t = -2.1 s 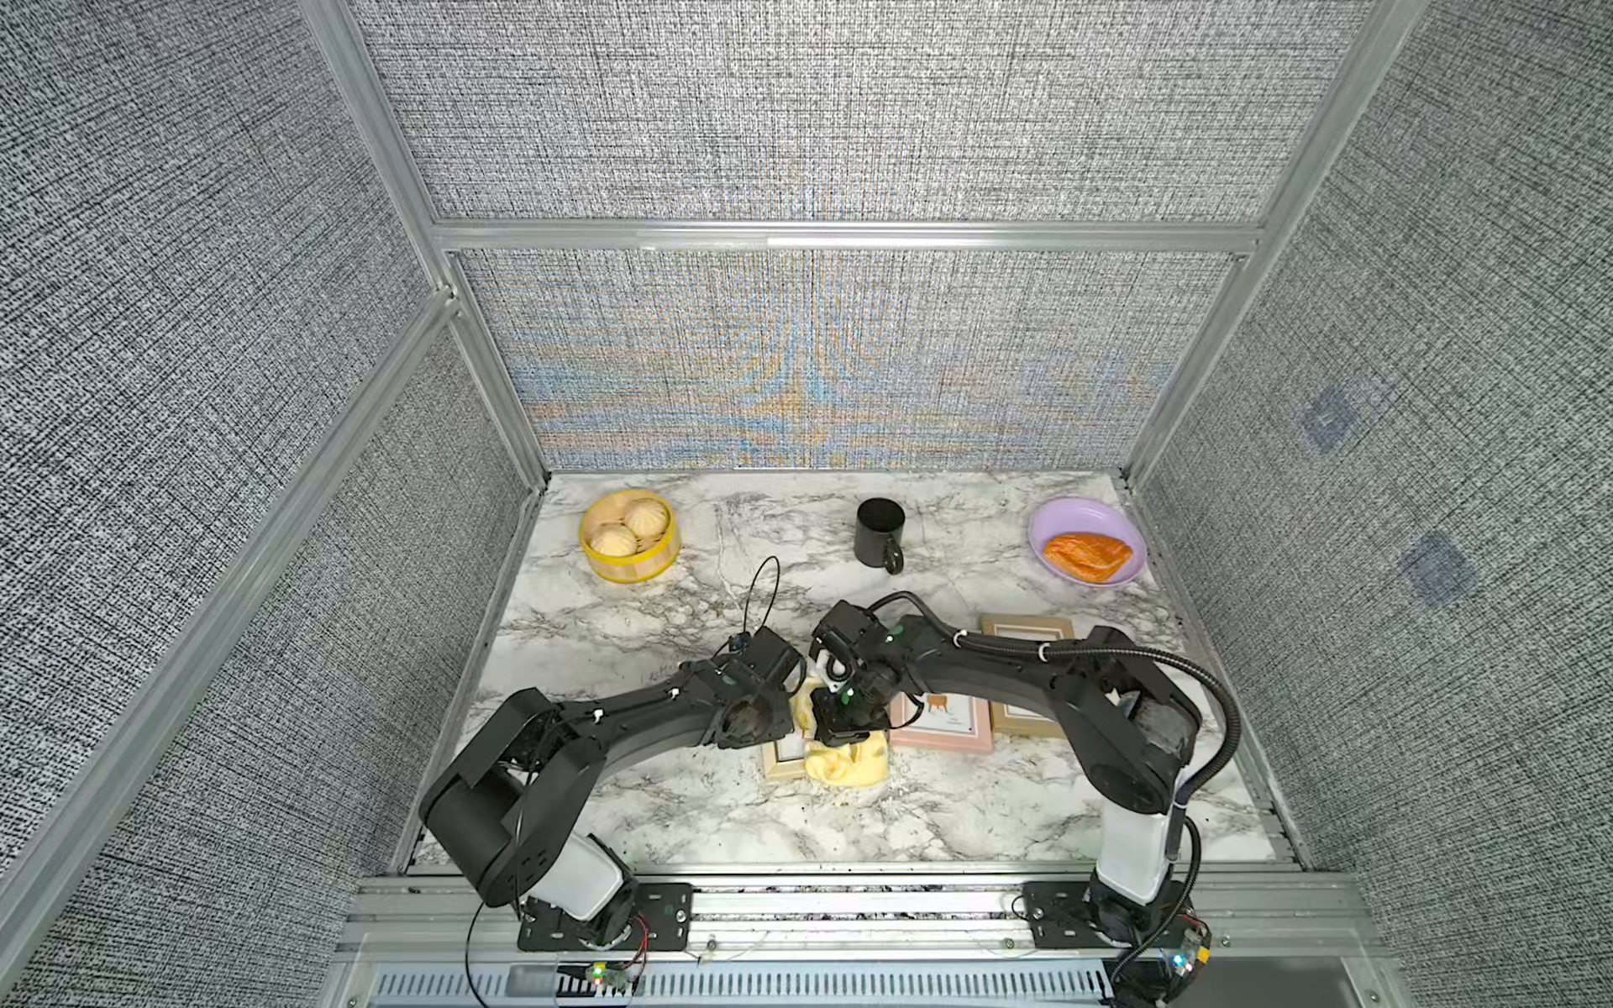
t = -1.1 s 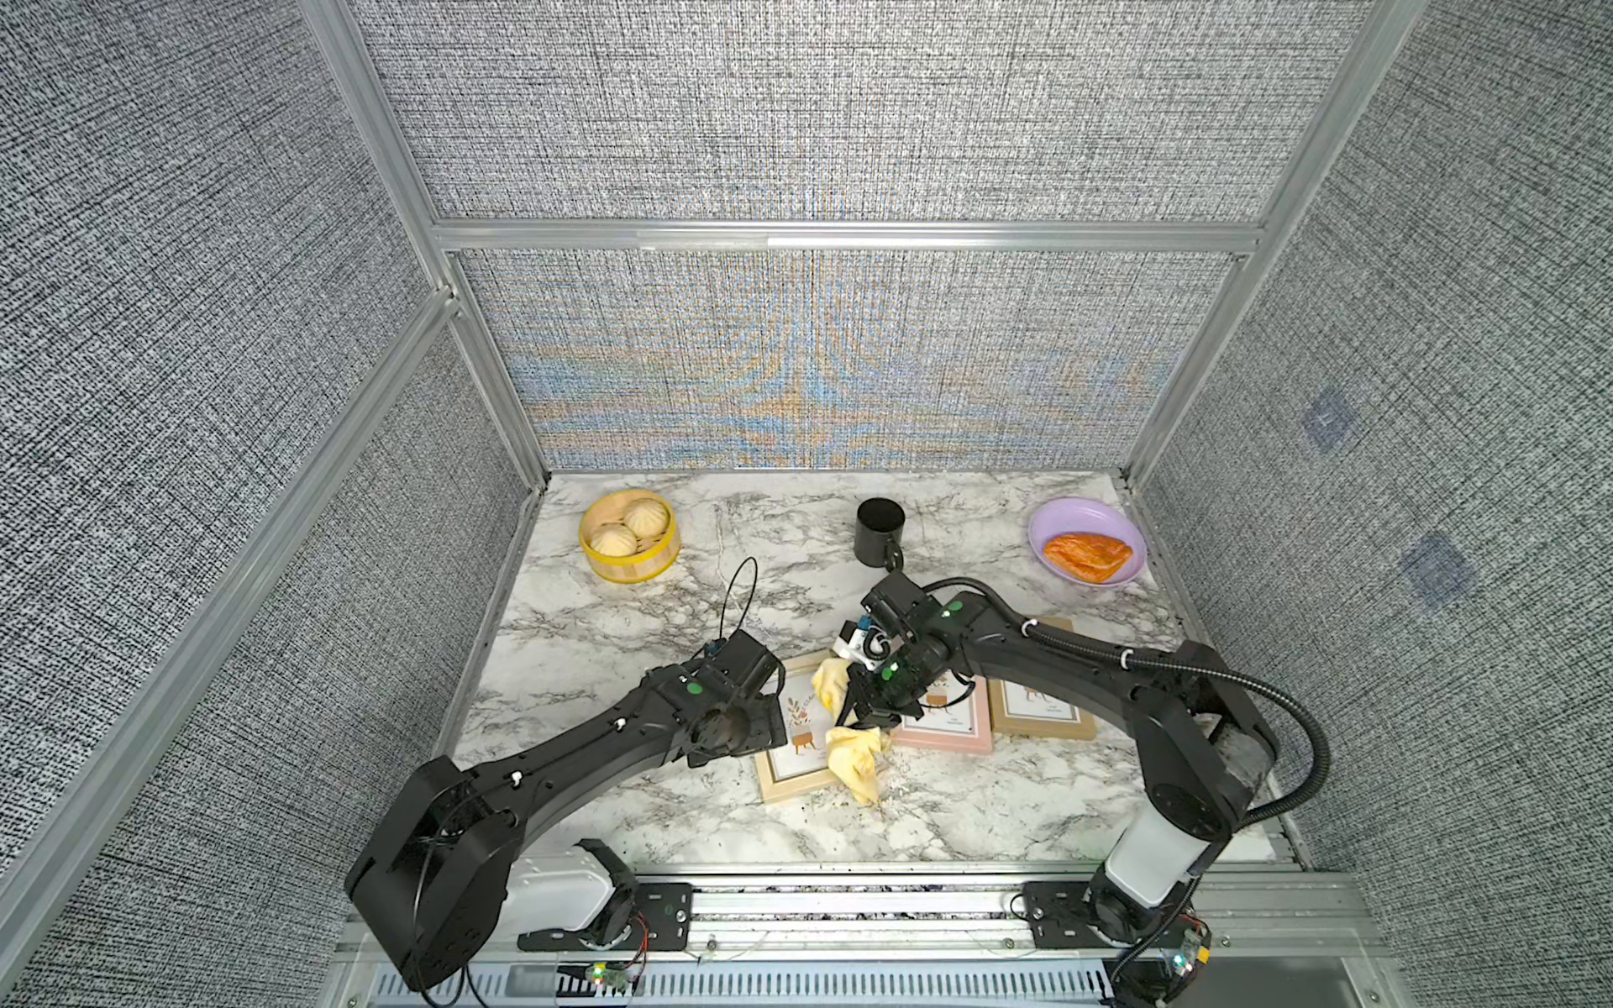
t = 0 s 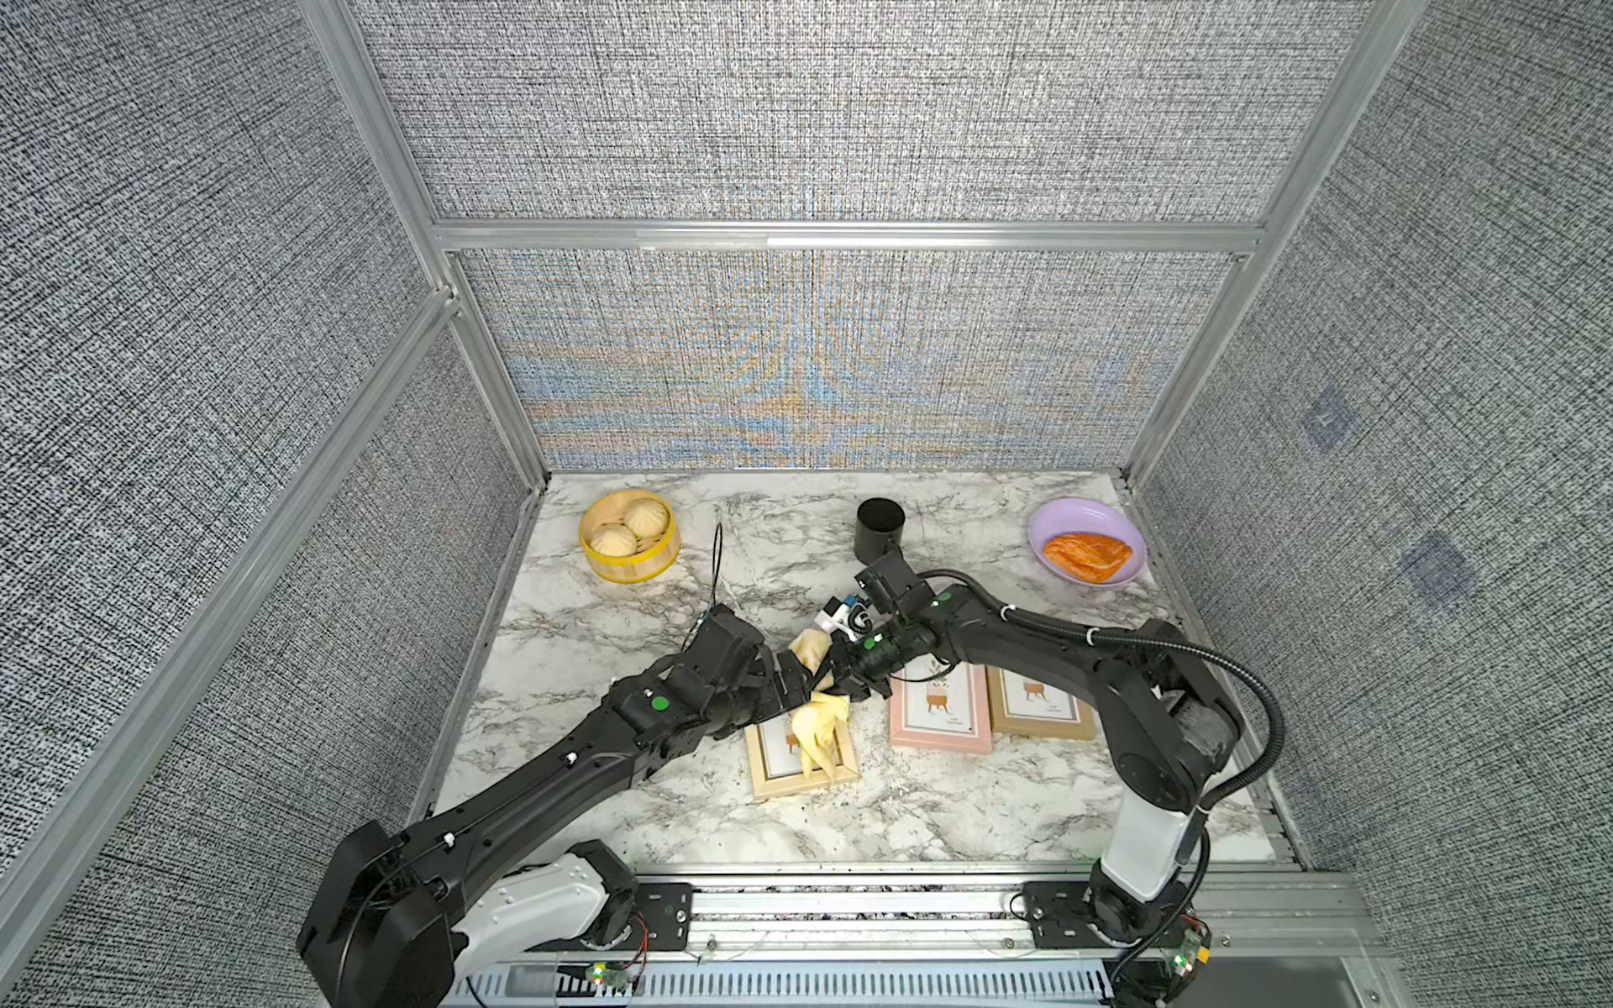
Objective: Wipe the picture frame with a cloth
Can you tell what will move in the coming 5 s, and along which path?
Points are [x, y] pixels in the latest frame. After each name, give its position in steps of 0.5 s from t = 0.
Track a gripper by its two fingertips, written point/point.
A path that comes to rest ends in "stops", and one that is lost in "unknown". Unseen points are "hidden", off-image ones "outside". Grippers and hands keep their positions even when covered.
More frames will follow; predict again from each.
yellow cloth: [817, 711] [811, 693] [809, 685] [809, 682] [790, 683] [758, 699] [751, 725] [751, 724] [756, 703] [731, 701] [749, 688]
robot's left gripper: [753, 700]/[809, 675] [773, 696]/[830, 684] [791, 693]/[843, 689] [817, 681]/[818, 681] [788, 665]/[790, 664] [755, 694]/[757, 694] [764, 724]/[767, 724] [765, 720]/[776, 720] [770, 680]/[772, 680] [737, 681]/[739, 681] [763, 666]/[765, 666]
robot's right gripper: [802, 696]/[803, 697] [799, 674]/[800, 675] [801, 676]/[803, 677] [793, 666]/[794, 667] [808, 663]/[824, 679] [831, 694]/[861, 705] [812, 707]/[847, 706] [809, 711]/[831, 710] stops

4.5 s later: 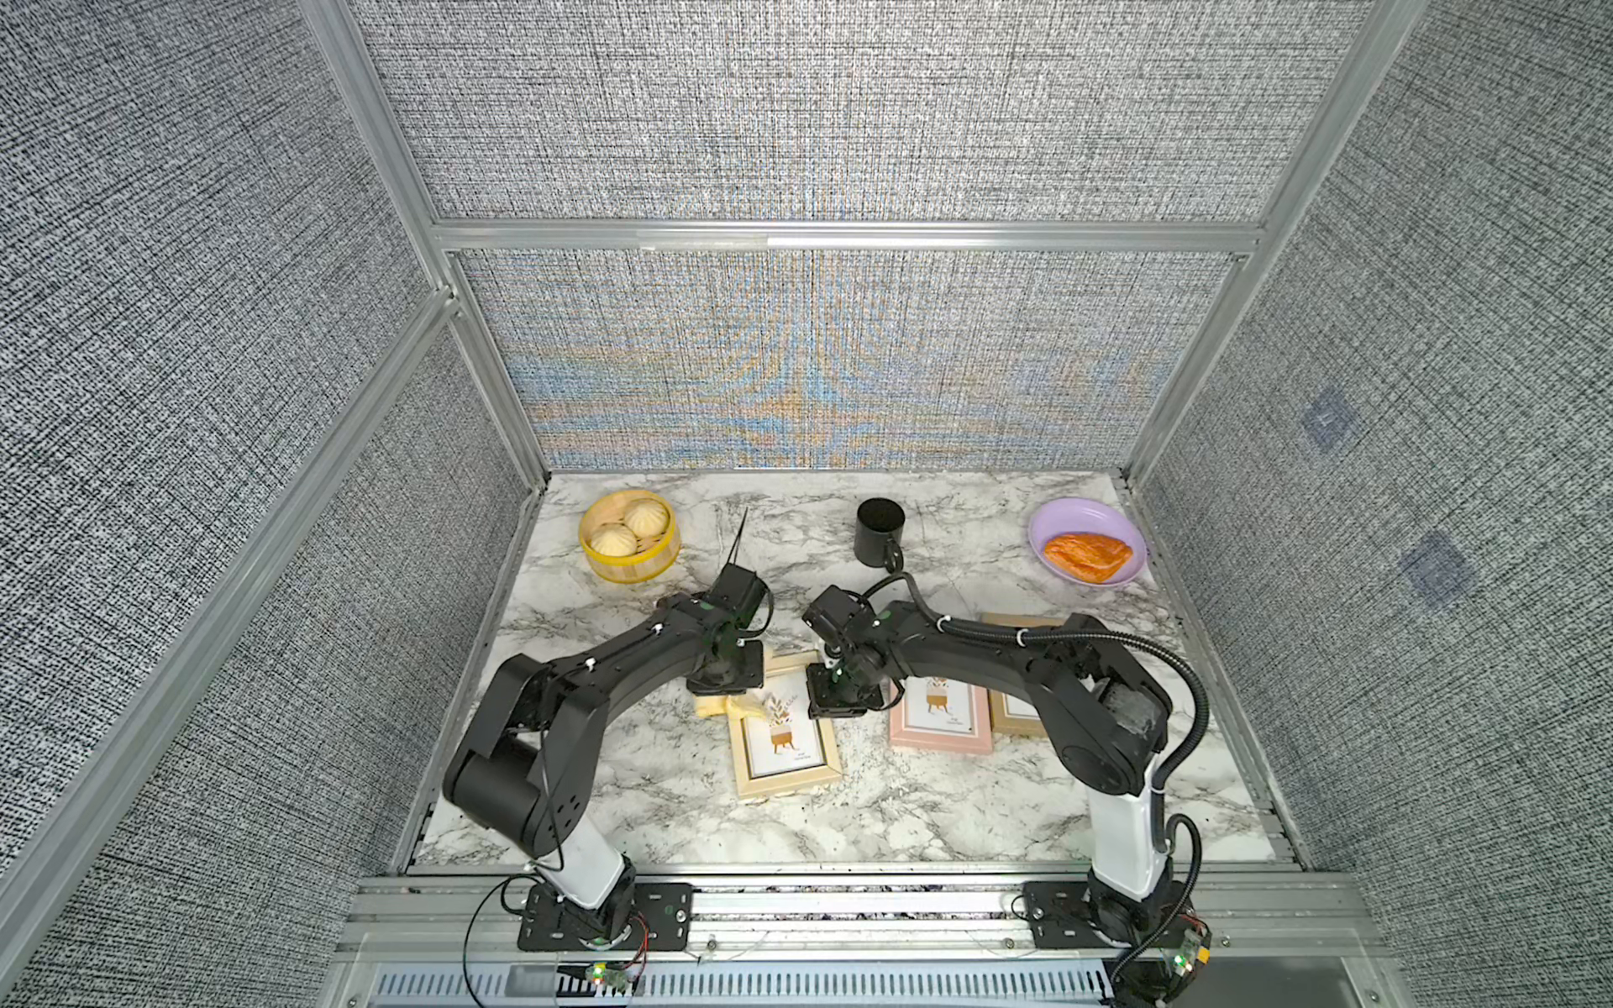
yellow cloth: [731, 701] [749, 688] [757, 683] [745, 709] [741, 748] [726, 701] [721, 737] [706, 737] [721, 726] [731, 737] [731, 707]
robot's left gripper: [737, 681]/[739, 681] [763, 666]/[765, 666] [753, 681]/[755, 681] [739, 719]/[741, 718] [735, 752]/[737, 751] [734, 679]/[736, 678] [729, 749]/[731, 749] [725, 693]/[727, 692] [736, 713]/[738, 712] [739, 722]/[741, 721] [743, 675]/[744, 674]

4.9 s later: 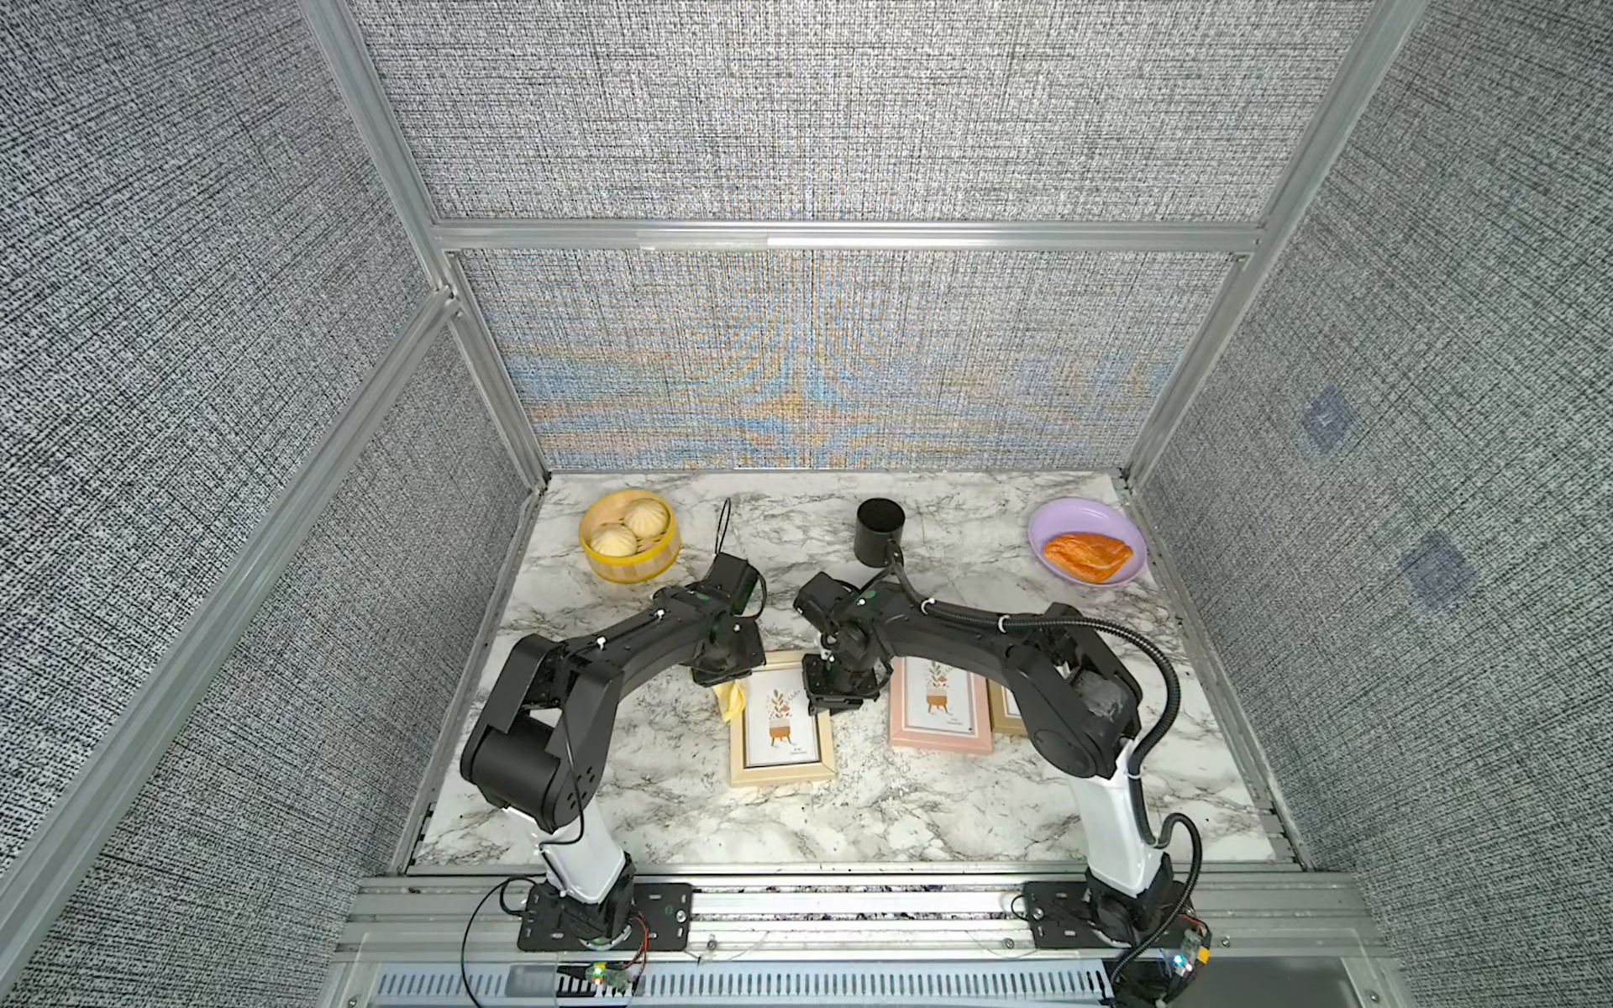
yellow cloth: [731, 693] [731, 761] [728, 786] [733, 785] [742, 799] [759, 792] [775, 785] [769, 752] [760, 726] [720, 723] [692, 711]
robot's left gripper: [744, 669]/[746, 669] [742, 744]/[744, 744] [737, 761]/[739, 760] [738, 771]/[740, 770] [775, 775]/[777, 775] [791, 776]/[793, 775] [780, 771]/[782, 770] [757, 727]/[759, 726] [789, 708]/[791, 707] [735, 684]/[737, 684] [695, 676]/[697, 675]
robot's right gripper: [814, 709]/[826, 709] [815, 710]/[826, 710] [814, 708]/[826, 708] [815, 709]/[826, 709] [814, 709]/[825, 709] [814, 709]/[825, 709] [814, 709]/[826, 709] [815, 708]/[826, 708] [815, 708]/[827, 708] [815, 705]/[826, 706] [822, 684]/[849, 683]

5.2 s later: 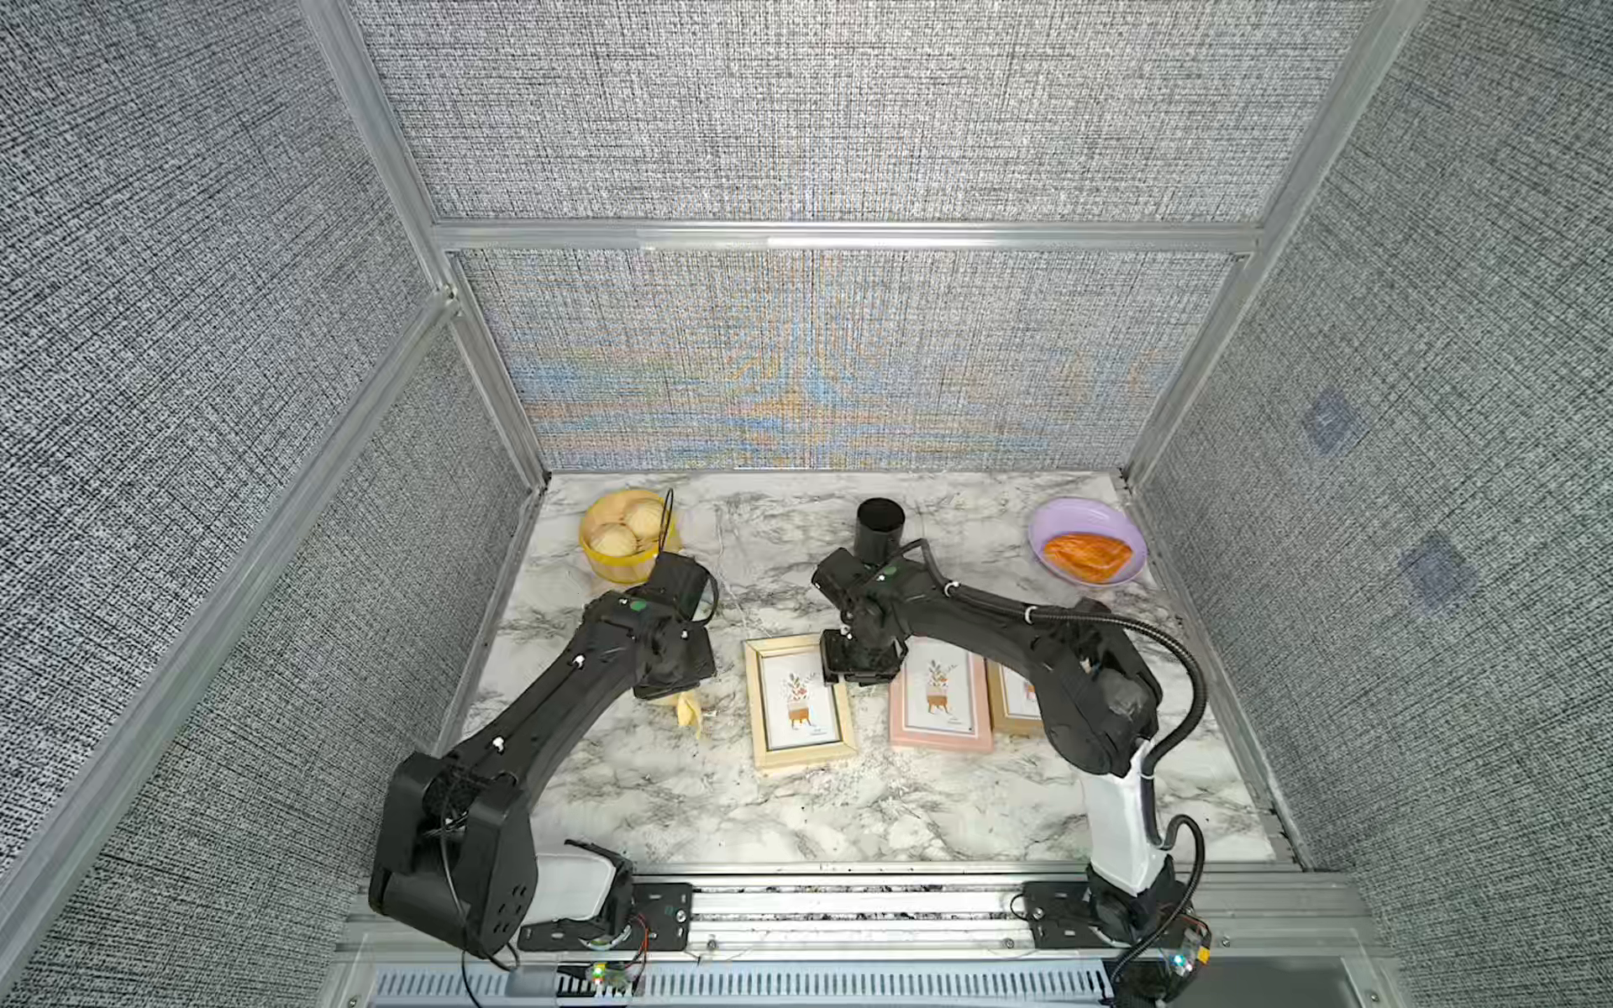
robot's left gripper: [686, 675]/[688, 675] [673, 684]/[675, 683] [641, 705]/[705, 688] [650, 712]/[700, 691] [680, 684]/[705, 665] [682, 685]/[704, 664] [674, 694]/[698, 666] [614, 675]/[659, 627] [602, 687]/[654, 643] [580, 661]/[644, 636] [583, 634]/[647, 622]
robot's right gripper: [822, 677]/[854, 677] [832, 663]/[869, 661] [852, 662]/[890, 661] [813, 672]/[854, 668] [707, 700]/[746, 688] [667, 693]/[699, 683] [678, 693]/[679, 693] [680, 702]/[687, 700] [702, 680]/[747, 666] [837, 642]/[888, 628] [992, 617]/[1053, 616]

